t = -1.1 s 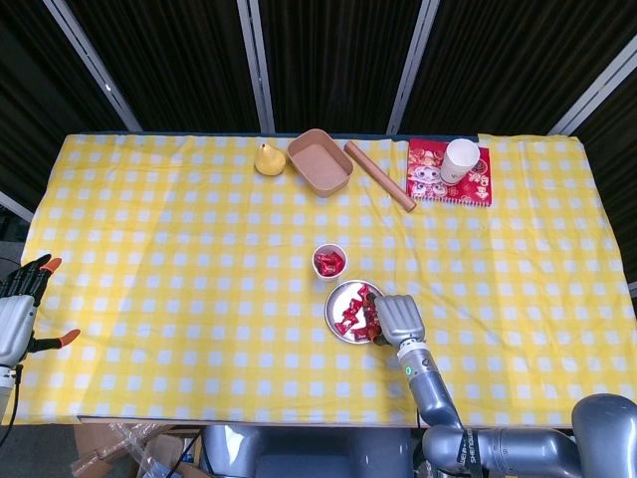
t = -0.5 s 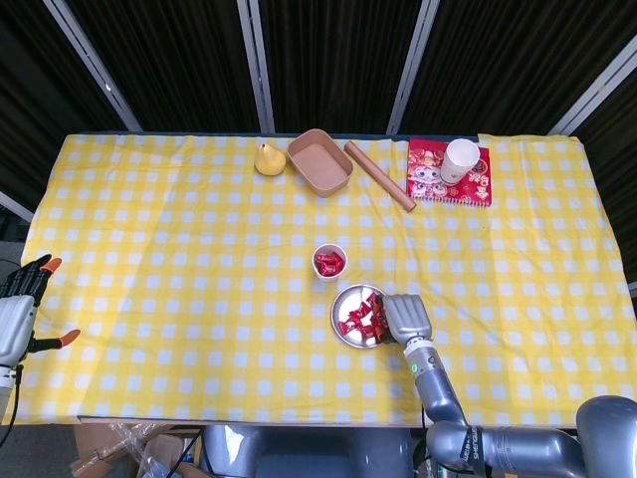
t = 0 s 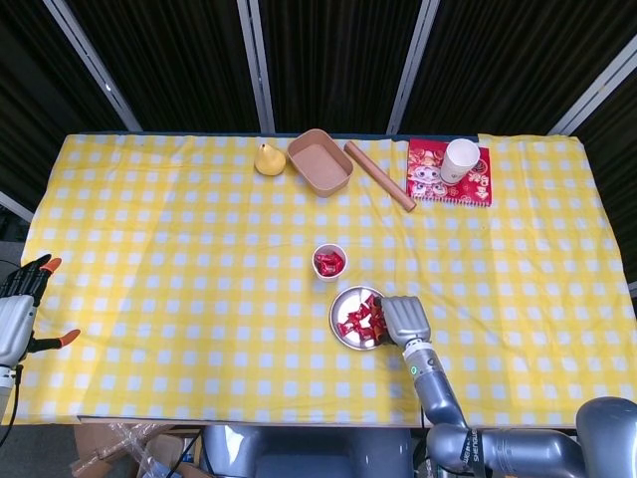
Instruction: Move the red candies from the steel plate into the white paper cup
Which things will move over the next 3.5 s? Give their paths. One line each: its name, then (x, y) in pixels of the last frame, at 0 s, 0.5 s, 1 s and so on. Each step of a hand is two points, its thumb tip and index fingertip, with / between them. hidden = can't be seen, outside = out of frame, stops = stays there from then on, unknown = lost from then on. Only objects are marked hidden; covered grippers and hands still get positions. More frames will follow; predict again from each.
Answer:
red wrapped candy: (371, 304) (365, 312) (361, 316) (347, 297) (327, 265) (324, 253) stops
red wrapped candy: (359, 314) (352, 320) stops
red wrapped candy: (346, 327) (341, 336) stops
red wrapped candy: (366, 333) (357, 340) stops
right robot hand: (375, 326)/(374, 309) (367, 326)/(365, 312) (361, 323)/(360, 312) (347, 304)/(346, 293) (327, 272)/(326, 261) (323, 259)/(322, 247) (320, 260)/(316, 244) (321, 263)/(316, 237)

